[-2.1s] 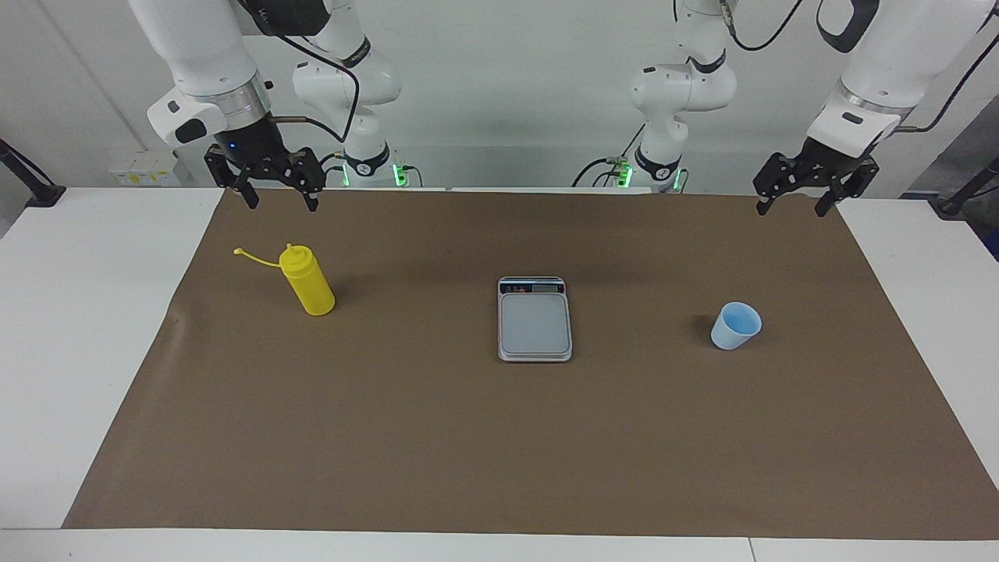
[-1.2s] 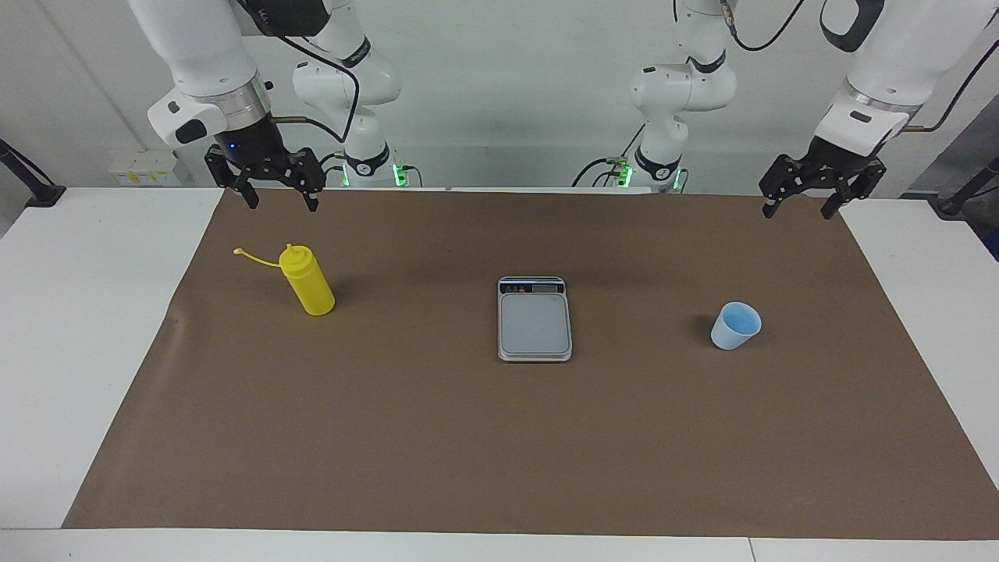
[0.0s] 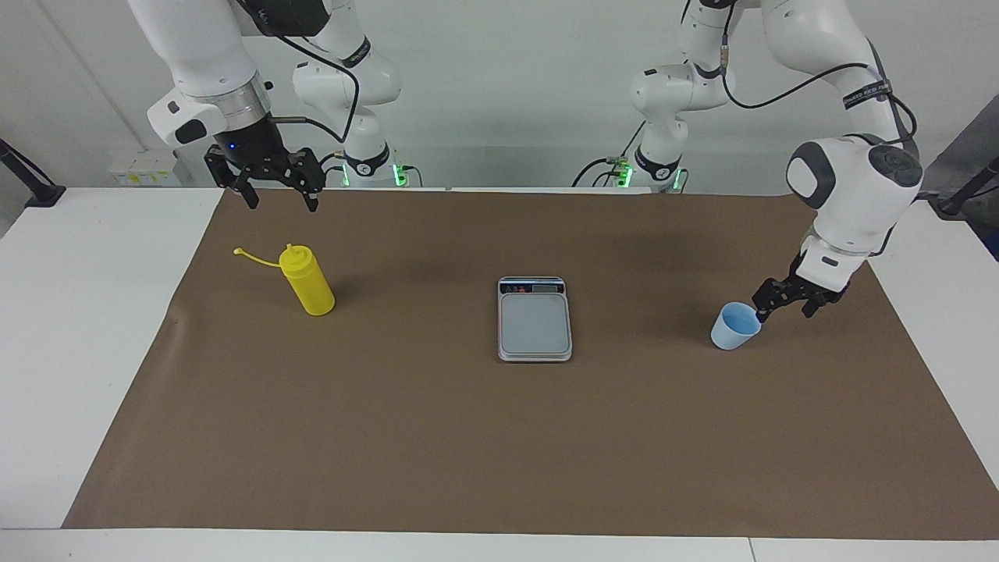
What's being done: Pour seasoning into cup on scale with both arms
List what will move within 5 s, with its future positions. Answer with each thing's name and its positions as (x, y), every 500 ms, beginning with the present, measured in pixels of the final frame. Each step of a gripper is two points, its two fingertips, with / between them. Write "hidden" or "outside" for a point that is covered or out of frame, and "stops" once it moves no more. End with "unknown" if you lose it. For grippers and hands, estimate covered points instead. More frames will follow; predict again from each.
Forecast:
light blue cup: (735, 326) (735, 326) (735, 326) (733, 324) (731, 316) (686, 306) (609, 299) (563, 297) (538, 301) stops
robot's left gripper: (764, 319)/(807, 314) (755, 321)/(796, 315) (743, 321)/(782, 314) (749, 323)/(758, 321) (760, 313)/(761, 313) (707, 306)/(709, 305) (623, 299)/(625, 299) (581, 294)/(582, 294) (551, 299)/(552, 299) stops
robot's right gripper: (256, 204)/(311, 207) (256, 204)/(311, 207) (256, 204)/(311, 207) (256, 204)/(311, 207) (256, 204)/(311, 207) (256, 204)/(311, 207) (256, 204)/(311, 207) (247, 198)/(300, 203) (230, 217)/(281, 215) (232, 231)/(278, 215) (233, 247)/(273, 222)

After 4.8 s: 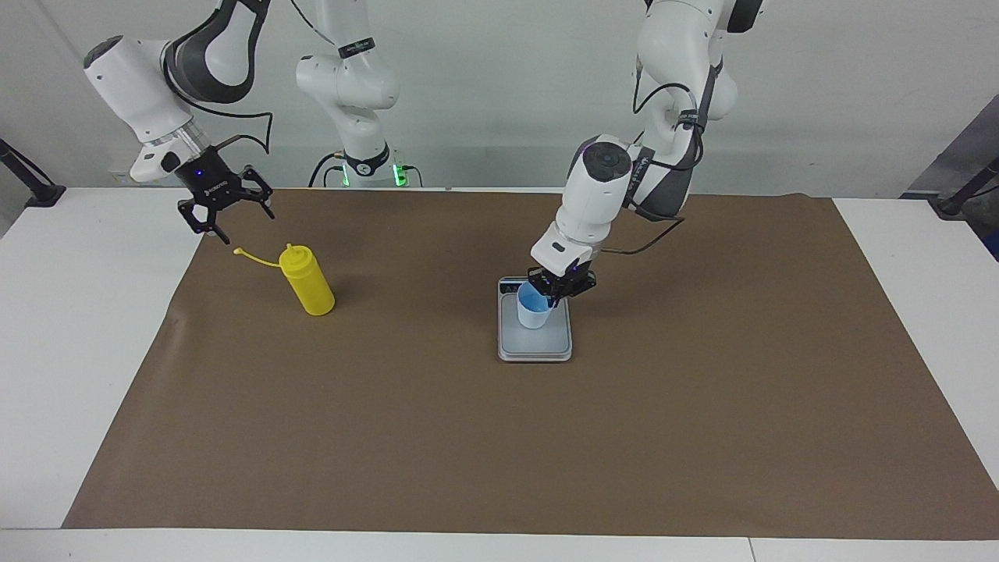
yellow squeeze bottle: (307, 281) (307, 281) (307, 281) (312, 281) (316, 282) (317, 284) (318, 287) (322, 294) (368, 297) (416, 303) (441, 309)
robot's left gripper: (550, 305)/(552, 305) (550, 306)/(553, 306) (537, 301)/(573, 302) (584, 293)/(630, 290) (663, 279)/(711, 277) (749, 242)/(800, 241) (756, 225)/(808, 225) (762, 222)/(815, 221) (766, 207)/(820, 206) stops
robot's right gripper: (229, 241)/(271, 218) (246, 260)/(282, 234) (271, 283)/(302, 255) (297, 291)/(326, 261) (309, 304)/(339, 274) (309, 312)/(340, 282) (322, 311)/(342, 292) (328, 318)/(348, 297) (369, 322)/(389, 301) (411, 331)/(431, 313) (433, 336)/(449, 319)

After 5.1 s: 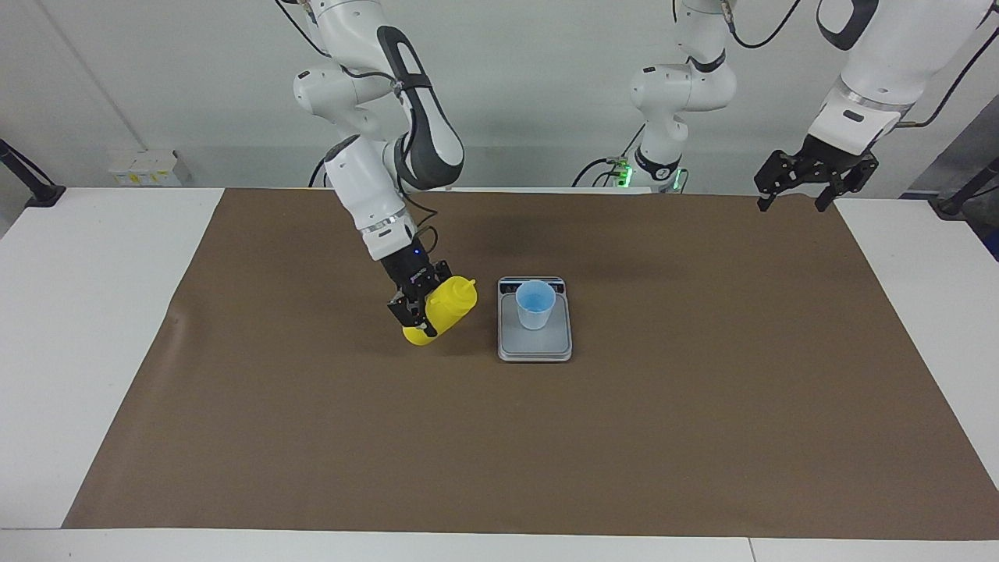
yellow squeeze bottle: (442, 309) (455, 308) (460, 301) (469, 299) (476, 308) (476, 306) (478, 303) (480, 299) (476, 297) (466, 292) (431, 299)
robot's right gripper: (433, 337)/(450, 320) (447, 339)/(460, 322) (444, 321)/(461, 306) (452, 320)/(459, 307) (463, 329)/(460, 317) (467, 326)/(459, 316) (473, 323)/(460, 312) (479, 320)/(463, 309) (475, 317)/(459, 306) (463, 313)/(449, 303) (418, 322)/(419, 308)

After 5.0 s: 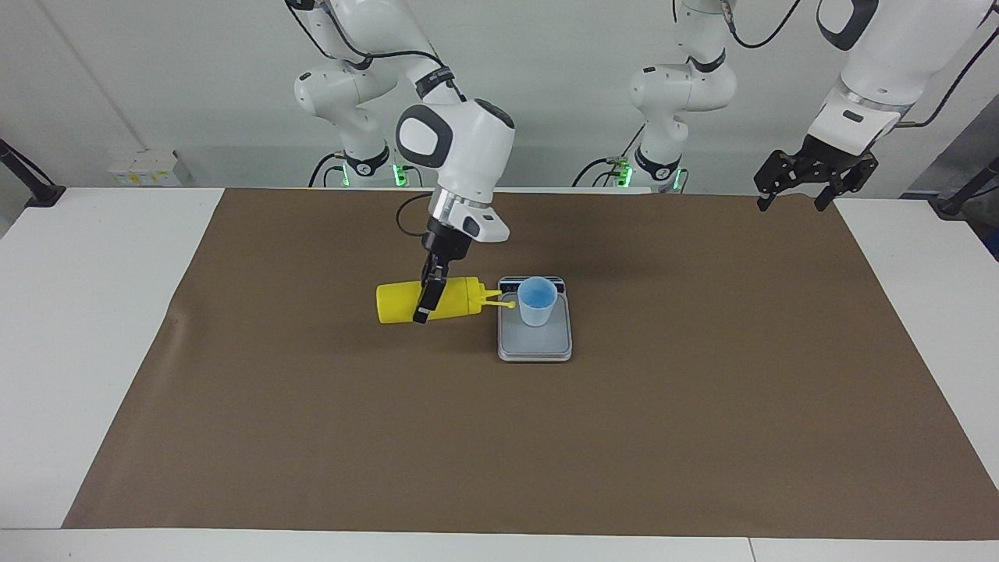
yellow squeeze bottle: (432, 300) (387, 282) (339, 270) (310, 267) (308, 264) (315, 272) (328, 284) stops
robot's right gripper: (420, 322)/(421, 308) (371, 312)/(388, 296) (322, 296)/(343, 277) (300, 296)/(322, 276) (309, 289)/(328, 271) (321, 296)/(340, 278) (332, 308)/(350, 290) (314, 312)/(344, 282) (295, 295)/(314, 266) (245, 291)/(266, 262) (232, 261)/(268, 228)

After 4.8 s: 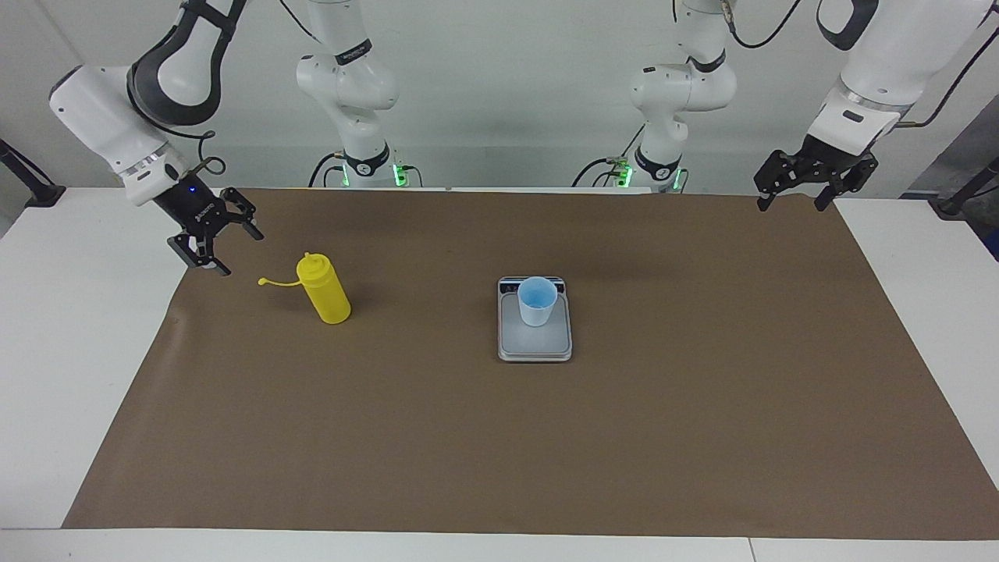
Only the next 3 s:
robot's right gripper: (229, 271)/(260, 238) (232, 250)/(278, 224) (241, 224)/(295, 218) (222, 210)/(279, 215) (222, 197)/(273, 208) (220, 196)/(270, 208) (225, 198)/(278, 208)

